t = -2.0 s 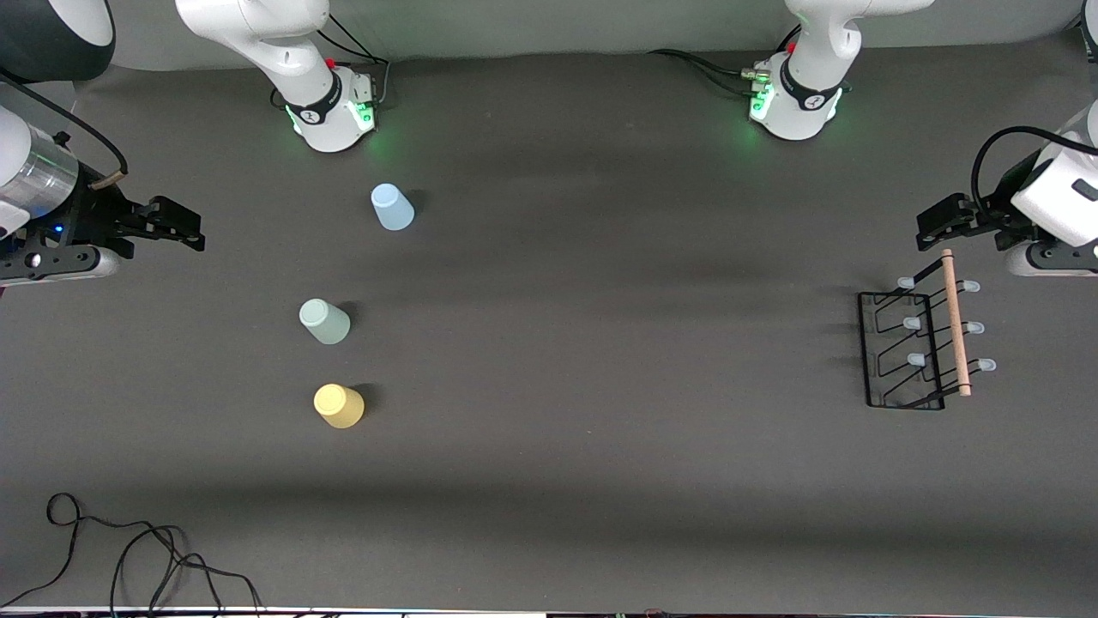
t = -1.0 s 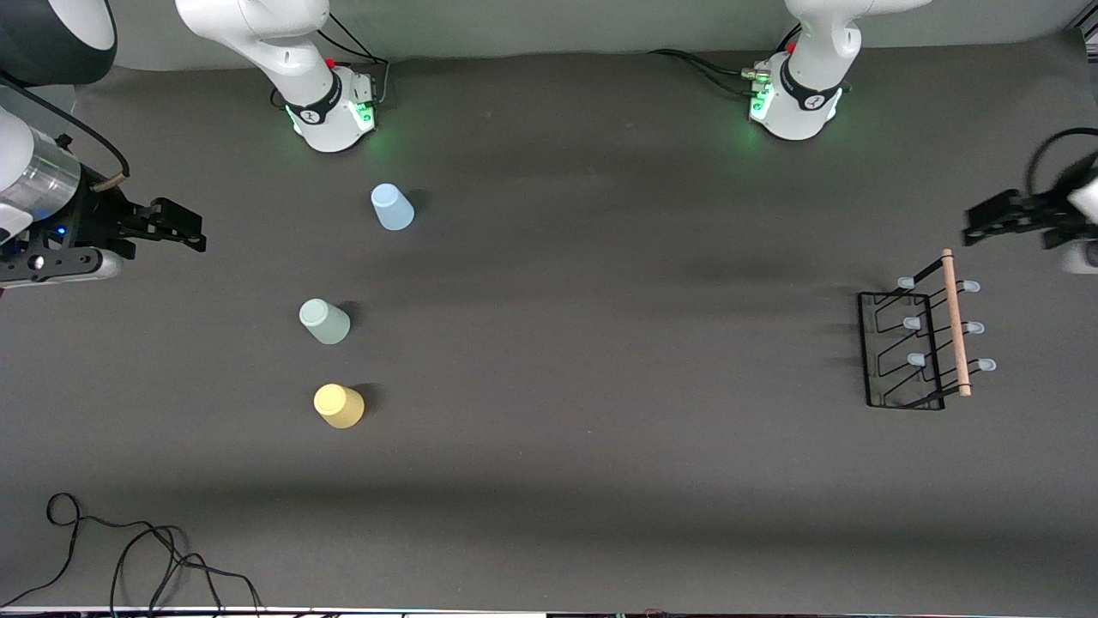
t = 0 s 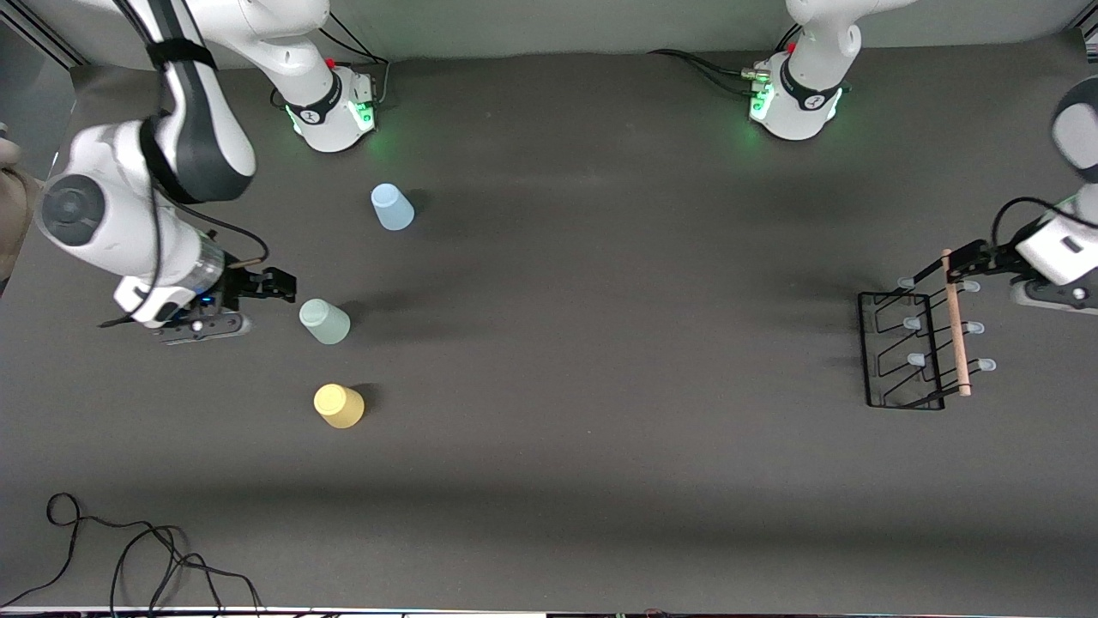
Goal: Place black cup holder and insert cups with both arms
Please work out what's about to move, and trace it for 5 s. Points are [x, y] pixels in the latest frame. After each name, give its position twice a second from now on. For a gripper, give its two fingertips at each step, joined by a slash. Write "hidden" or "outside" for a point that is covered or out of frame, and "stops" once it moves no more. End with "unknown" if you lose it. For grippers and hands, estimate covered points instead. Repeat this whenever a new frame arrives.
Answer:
black wire cup holder with wooden handle: [920, 340] [920, 340] [917, 340] [934, 337] [954, 333] [849, 338] [643, 328] [531, 309] [510, 311] stops
pale green cup: [324, 321] [324, 321] [324, 321] [324, 321] [315, 317] [292, 306] [284, 306] [274, 296] [284, 277] [346, 264] [408, 250]
robot's left gripper: [952, 278]/[1012, 286] [921, 291]/[974, 298] [924, 305]/[957, 309] [940, 308]/[950, 309] [1007, 298]/[1018, 299] [855, 310]/[865, 310] [631, 289]/[641, 288] [509, 257]/[518, 257] [494, 270]/[503, 270] [483, 282]/[524, 279] [623, 305]/[679, 307]
robot's right gripper: [239, 304]/[290, 297] [277, 298]/[324, 289] [289, 312]/[333, 304] [299, 319]/[334, 312] [294, 314]/[325, 308] [264, 300]/[298, 294] [258, 301]/[292, 297] [238, 293]/[274, 288] [244, 270]/[280, 264] [286, 248]/[324, 243] [378, 237]/[415, 235]

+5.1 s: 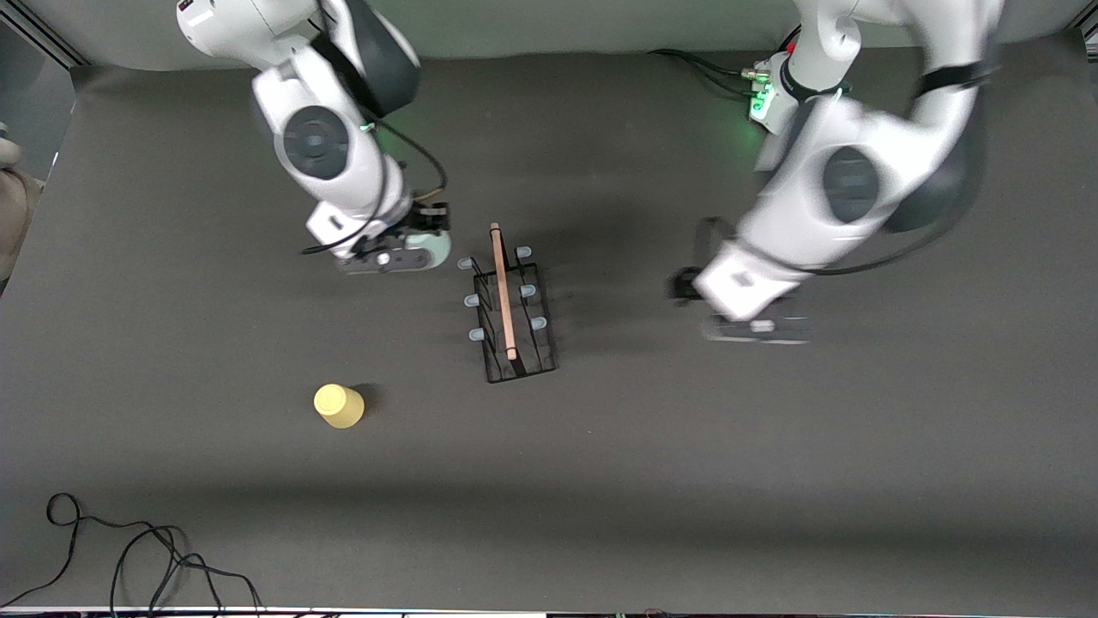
pale green cup: [424, 247] [447, 252] [464, 261] [468, 271] stops
yellow cup: [338, 405] [338, 405] [338, 405] [338, 405] [338, 405] [338, 406] [356, 398] [405, 369] [454, 340] [473, 337] [483, 343]
robot's left gripper: [683, 301]/[740, 304] [871, 276]/[929, 282] [938, 230]/[1005, 235] [926, 232]/[997, 235] stops
robot's right gripper: [402, 232]/[438, 230] [446, 227]/[480, 226] [439, 243]/[473, 244] [425, 262]/[471, 264] [324, 336]/[374, 333] [304, 393]/[352, 389] [316, 398]/[349, 395] [354, 354]/[390, 351] [435, 318]/[472, 320] [466, 319]/[501, 321] [459, 328]/[499, 331]

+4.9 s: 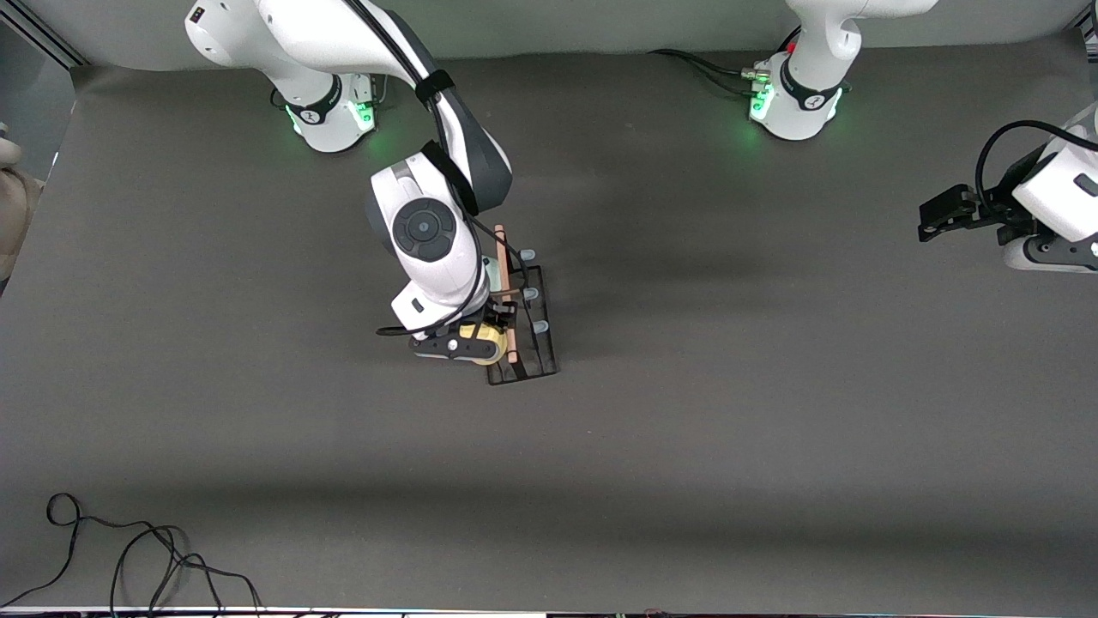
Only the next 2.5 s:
robot's right gripper: [462, 326]/[499, 329] [435, 337]/[485, 342] [327, 334]/[383, 332] [239, 299]/[295, 298] [208, 283]/[267, 281] [176, 247]/[238, 246]

